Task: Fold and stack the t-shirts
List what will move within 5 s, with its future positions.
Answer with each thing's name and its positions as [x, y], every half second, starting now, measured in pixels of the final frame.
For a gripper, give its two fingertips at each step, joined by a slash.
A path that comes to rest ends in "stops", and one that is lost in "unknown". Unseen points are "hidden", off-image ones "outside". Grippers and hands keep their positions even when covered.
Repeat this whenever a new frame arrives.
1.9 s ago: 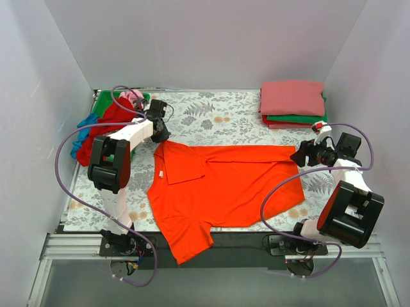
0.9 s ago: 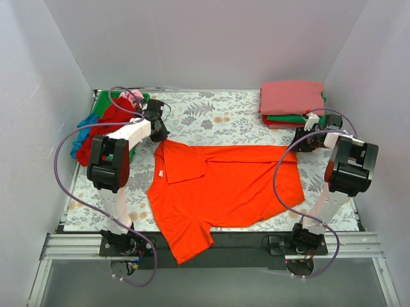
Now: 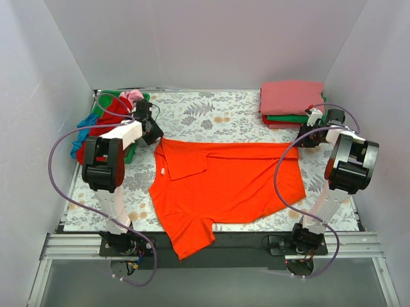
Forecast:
robot's left gripper: [155, 141]/[160, 137] [146, 119]/[159, 111] [165, 170]/[175, 162] [183, 216]/[195, 215] [180, 227]/[192, 226] [178, 229]/[190, 228] [177, 232]/[190, 232] [173, 252]/[187, 255] [171, 260]/[185, 266] [175, 256]/[185, 260] [177, 258]/[179, 259]
robot's right gripper: [294, 144]/[296, 144] [294, 140]/[306, 139] [282, 183]/[287, 168] [282, 203]/[278, 188] [285, 189]/[282, 179] [283, 191]/[280, 183] [283, 186]/[283, 186] [282, 184]/[282, 184] [285, 187]/[285, 187] stops

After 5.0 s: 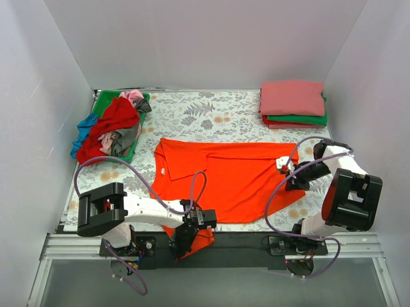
orange t-shirt: [219, 186] [220, 186] [222, 182] [224, 179] [225, 175] [226, 173] [226, 171] stops
robot's left gripper: [177, 258]/[179, 259] [185, 255]/[186, 255] [196, 219]/[198, 219] [194, 191]/[196, 191] [188, 176]/[190, 175] [185, 167]/[187, 166] [182, 161]/[183, 161] [181, 159]/[182, 158] [183, 158]/[184, 157] [183, 154]/[185, 154] [189, 149]/[190, 148]
robot's right gripper: [285, 190]/[285, 190] [292, 187]/[292, 187] [294, 189]/[294, 189] [296, 188]/[296, 188] [298, 186]/[298, 186] [299, 183]/[299, 183] [301, 177]/[301, 177] [303, 173]/[303, 173] [303, 172]/[303, 172] [300, 171]/[304, 168] [300, 165]/[307, 161]

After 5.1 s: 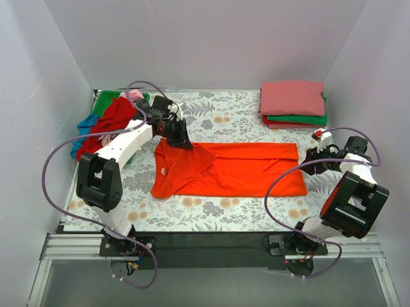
robot's left gripper: [191, 148]/[192, 148] [197, 144]/[199, 144] [198, 147]/[199, 147] [186, 136]/[198, 137] [156, 154]/[172, 146] [148, 200]/[158, 184] [149, 191]/[155, 181] [150, 187]/[153, 183] [151, 180]/[152, 178] [149, 182]/[150, 180] [149, 191]/[150, 189]
robot's right gripper: [299, 166]/[306, 162] [296, 170]/[303, 166] [296, 169]/[303, 165] [293, 169]/[300, 164] [271, 176]/[276, 166] [273, 180]/[280, 172] [277, 180]/[284, 172] [296, 183]/[305, 179] [295, 188]/[302, 187] [302, 188]/[302, 188] [303, 189]/[303, 189]

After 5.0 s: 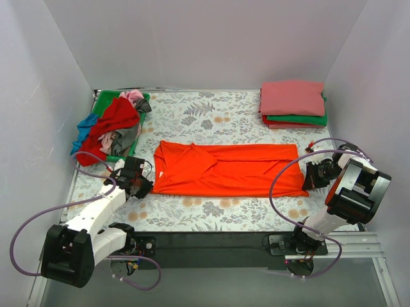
orange t-shirt: [227, 170] [228, 171] [228, 171] [228, 171] [228, 171] [228, 171] [228, 160] [232, 152] [233, 151] [233, 151] [231, 148]
robot's left gripper: [149, 190]/[150, 188] [140, 197]/[149, 184] [149, 179]/[160, 170] [144, 171]/[156, 162] [139, 169]/[151, 160] [138, 168]/[151, 160] [141, 165]/[153, 157] [156, 166]/[166, 158] [173, 161]/[181, 151] [175, 141]/[177, 139] [172, 128]/[180, 122]
robot's right gripper: [303, 189]/[303, 189] [304, 188]/[308, 187] [276, 178]/[281, 169] [193, 149]/[195, 141] [178, 154]/[183, 147] [183, 150]/[183, 150] [198, 121]/[198, 121] [221, 112]/[231, 107] [239, 155]/[243, 139] [252, 175]/[256, 158] [248, 194]/[248, 178]

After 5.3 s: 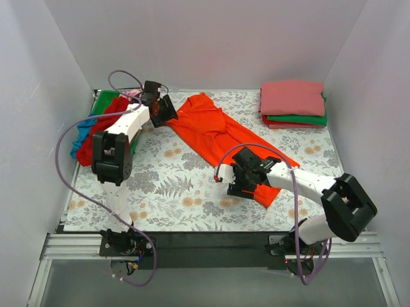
orange t-shirt: [230, 146] [230, 146] [230, 146] [230, 146] [223, 150] [221, 153] [219, 156] [218, 158] stops
robot's left gripper: [165, 124]/[177, 118] [138, 118]/[157, 114] [152, 139]/[167, 138] [148, 146]/[164, 146] [152, 151]/[167, 152] [166, 158]/[178, 165] [216, 219]/[227, 230] [218, 221]/[230, 235] [220, 219]/[228, 229] [225, 224]/[228, 227] [222, 223]/[224, 226]
robot's right gripper: [243, 195]/[244, 179] [239, 196]/[239, 196] [208, 205]/[207, 196] [252, 203]/[254, 190] [240, 203]/[240, 203] [218, 208]/[214, 191] [270, 192]/[274, 171] [269, 203]/[269, 183] [269, 204]/[268, 184] [271, 215]/[268, 196] [273, 219]/[269, 204]

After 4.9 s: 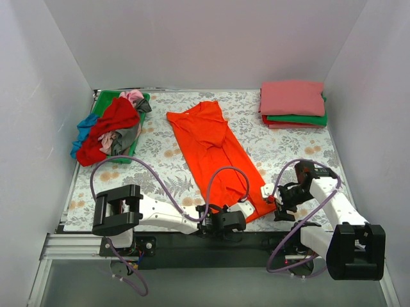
orange t-shirt: [218, 160] [216, 161] [216, 160] [214, 154] [211, 146] [210, 144] stops
robot's left gripper: [223, 223]/[225, 226] [219, 224]/[221, 226] [216, 220]/[218, 222] [211, 194]/[213, 195] [198, 159]/[200, 160] [193, 153]/[195, 153] [191, 153]/[193, 154] [175, 136]/[190, 138] [179, 180]/[190, 176] [187, 190]/[196, 182] [193, 186]/[195, 185]
robot's right gripper: [274, 220]/[270, 202] [268, 215]/[265, 208] [264, 210]/[264, 210] [252, 170]/[252, 170] [236, 141]/[236, 141] [232, 135]/[232, 135] [230, 134]/[230, 134] [229, 131]/[235, 120] [245, 165]/[254, 158] [243, 164]/[252, 160] [247, 166]/[247, 166]

